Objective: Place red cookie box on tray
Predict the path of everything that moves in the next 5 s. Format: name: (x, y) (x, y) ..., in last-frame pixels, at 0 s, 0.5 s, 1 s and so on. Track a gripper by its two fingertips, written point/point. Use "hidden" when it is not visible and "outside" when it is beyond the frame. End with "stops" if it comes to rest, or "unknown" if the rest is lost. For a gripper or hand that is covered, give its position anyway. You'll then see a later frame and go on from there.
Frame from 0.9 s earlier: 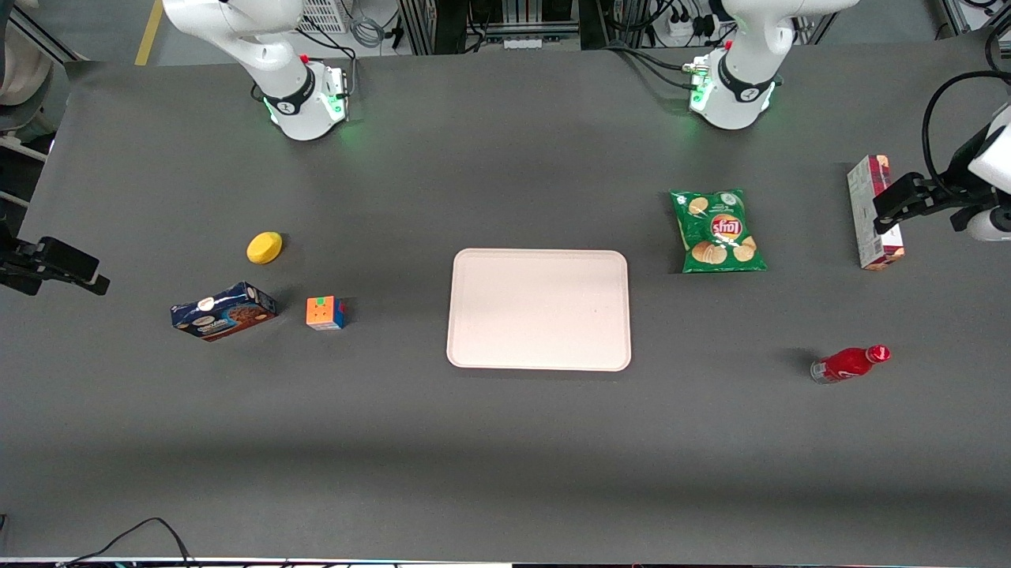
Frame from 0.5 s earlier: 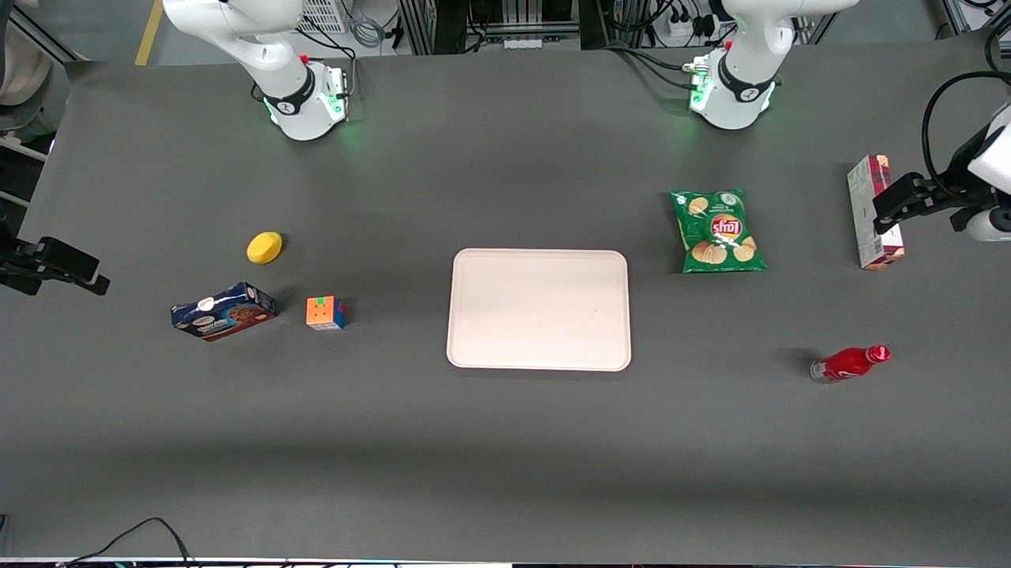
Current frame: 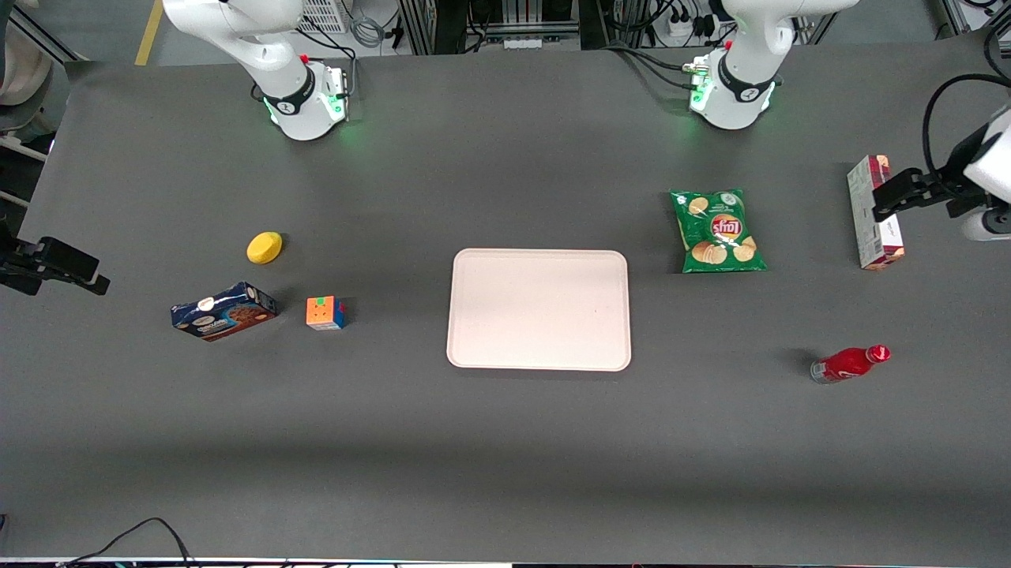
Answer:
red cookie box: (875, 211) (875, 211) (875, 211) (875, 211) (875, 211) (875, 211) (875, 211) (880, 217) (899, 239) (863, 266) (737, 275)
gripper: (878, 216)/(947, 212) (938, 201)/(1002, 200) (923, 201)/(976, 203) (887, 202)/(935, 205) (876, 201)/(922, 205) (864, 200)/(908, 205) (864, 202)/(892, 205) (871, 205)/(880, 206) (899, 231)/(908, 233) (885, 261)/(895, 263) (708, 268)/(716, 269)

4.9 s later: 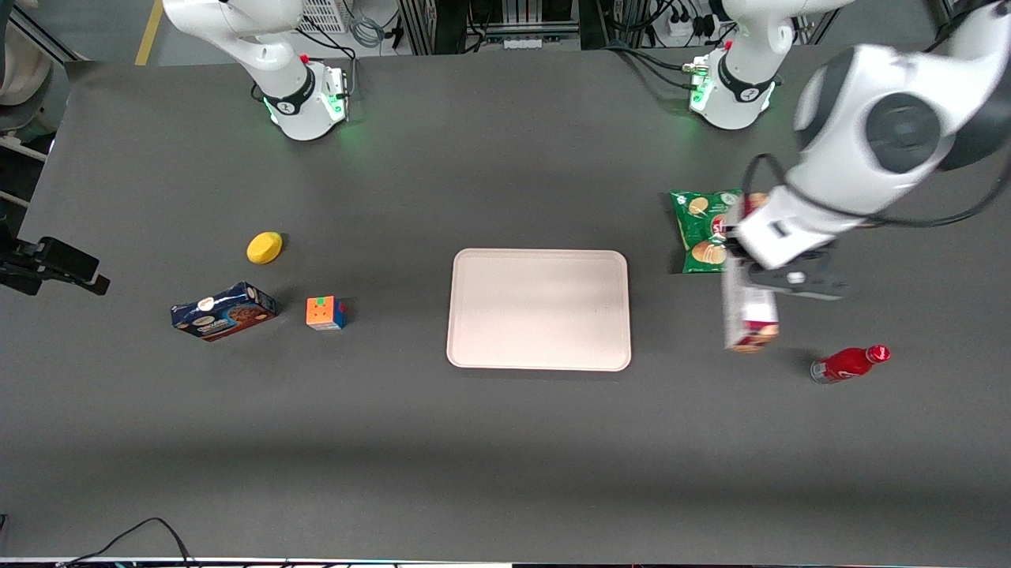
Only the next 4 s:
red cookie box: (750, 271) (680, 290) (617, 306) (612, 302) stops
gripper: (741, 262)/(750, 263) (637, 285)/(644, 286) (606, 296)/(613, 297) (607, 293)/(614, 294) (607, 292)/(613, 293) (597, 292)/(623, 294) (600, 315)/(645, 316) (682, 336)/(739, 335) (823, 274)/(896, 273)

